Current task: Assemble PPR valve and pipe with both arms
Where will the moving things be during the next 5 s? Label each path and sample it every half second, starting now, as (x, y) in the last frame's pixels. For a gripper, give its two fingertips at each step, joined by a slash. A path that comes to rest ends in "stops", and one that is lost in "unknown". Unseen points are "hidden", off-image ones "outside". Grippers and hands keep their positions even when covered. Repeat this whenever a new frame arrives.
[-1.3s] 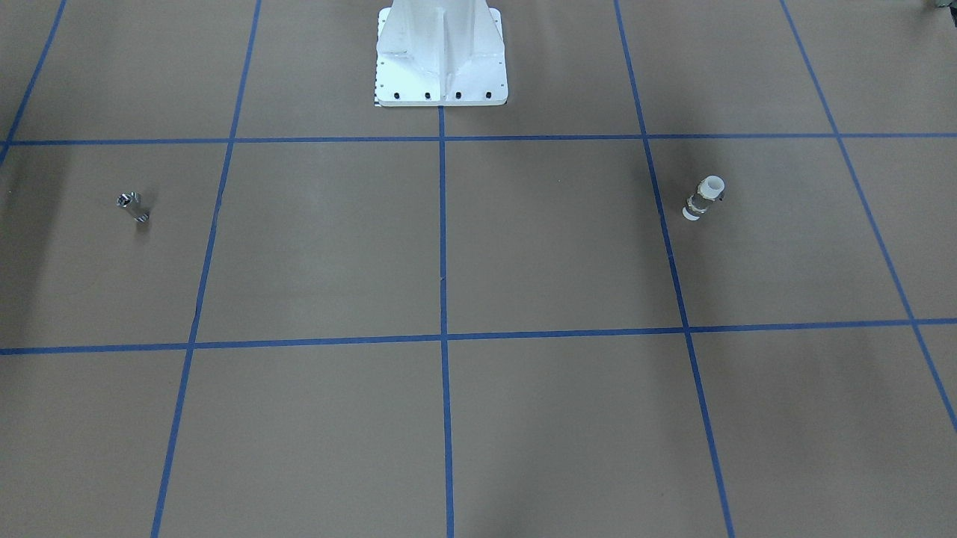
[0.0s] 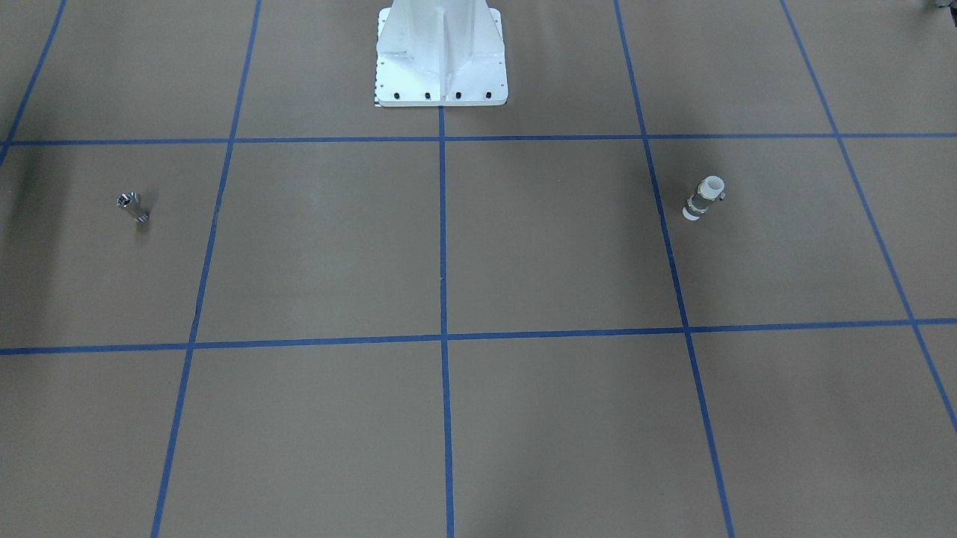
robot's left gripper: outside outside outside/(903, 207) (825, 206)/(777, 198) (737, 187)/(690, 182) (731, 186)/(684, 183) (722, 185)/(678, 183) stops

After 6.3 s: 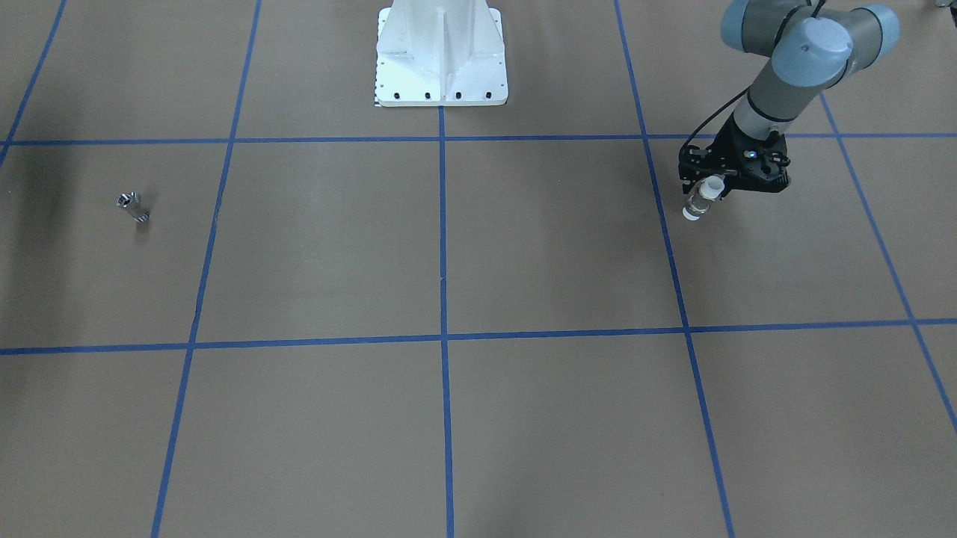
white PPR valve: (703, 199) (703, 199) (703, 199) (701, 201) (656, 210) (550, 232) (475, 246) (463, 246) (450, 245) stops
robot's left gripper: (720, 194)/(686, 191) (720, 196)/(685, 193) (720, 198)/(688, 195) (715, 199)/(692, 197) (670, 207)/(645, 207) (560, 225)/(535, 229) (475, 243)/(450, 249) (457, 239)/(432, 245) (457, 240)/(430, 245) (467, 233)/(417, 241) (553, 202)/(495, 202)

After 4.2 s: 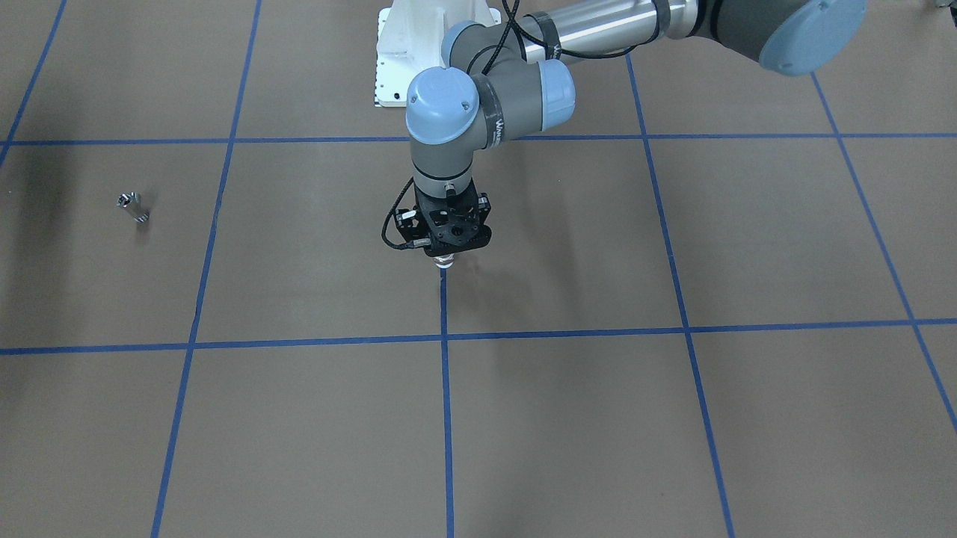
robot's left gripper: (460, 239)/(427, 245) (476, 228)/(421, 236) (605, 192)/(547, 188) (712, 200)/(652, 189) (735, 198)/(675, 185) stops
robot's right gripper: outside outside outside (47, 205)/outside (111, 197)/(53, 205) (144, 196)/(89, 205) (152, 203)/(100, 212) (148, 205)/(112, 211) (146, 205)/(114, 210) stops

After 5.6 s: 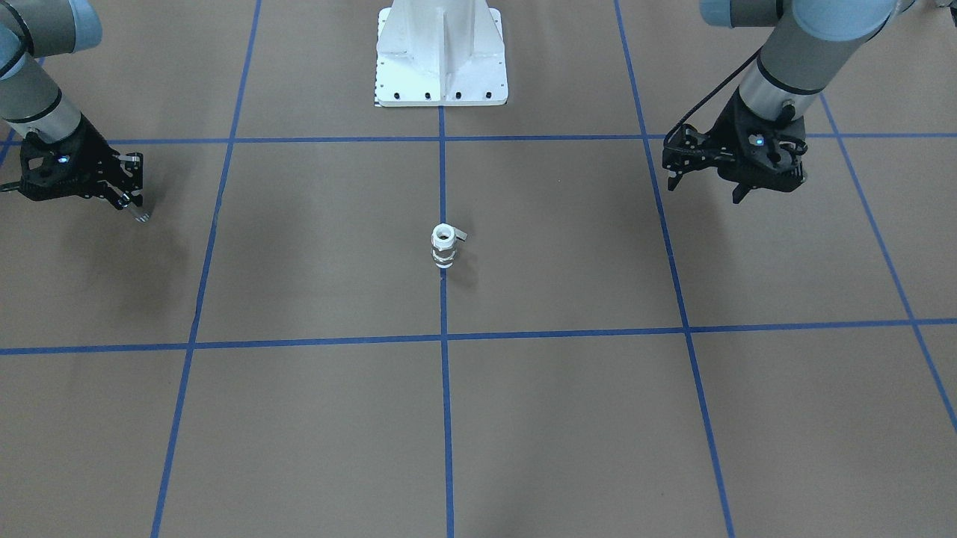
small metal pipe fitting: (133, 206) (191, 221) (253, 223) (320, 205) (388, 187) (434, 182) (445, 197) (445, 215) (447, 225) stops
robot's left gripper: (731, 200)/(672, 187) (740, 200)/(680, 188) (803, 207)/(741, 195) (908, 206)/(842, 195) outside outside stops
robot's right gripper: (138, 205)/(122, 208) (178, 218)/(162, 221) (276, 230)/(259, 232) (360, 206)/(342, 208) (406, 182)/(387, 182) (444, 177)/(426, 176) (455, 197)/(437, 195) (455, 219)/(438, 217) stops

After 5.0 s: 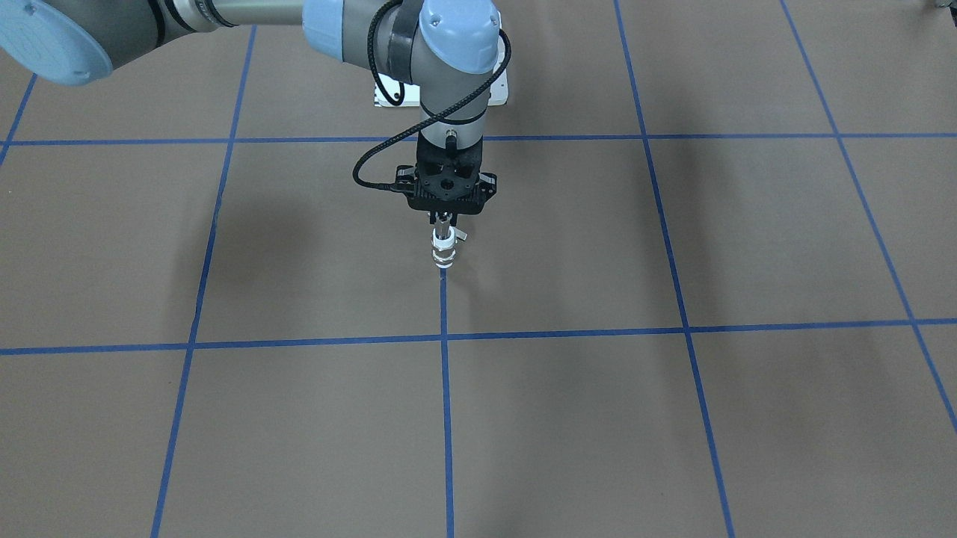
robot's right gripper: (451, 225)/(434, 224) (452, 224)/(435, 223) (452, 225)/(436, 223) (452, 224)/(436, 223) (452, 224)/(435, 223) (452, 224)/(435, 223) (452, 224)/(432, 223) (457, 224)/(426, 221) (453, 239)/(392, 237) (341, 292)/(278, 301) (158, 312)/(91, 329)

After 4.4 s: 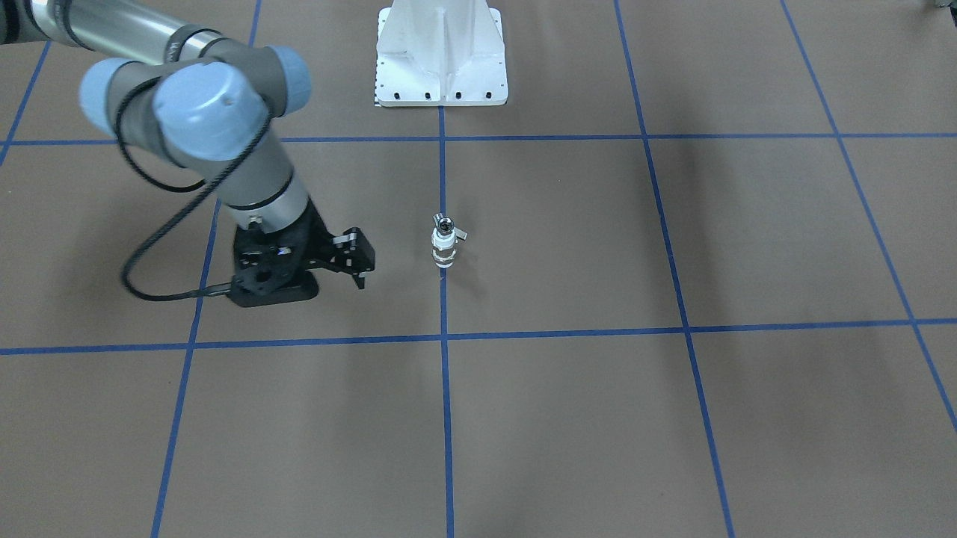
robot's right gripper: (361, 286)/(298, 294) (183, 313)/(117, 329) (1, 291)/outside outside outside outside stops

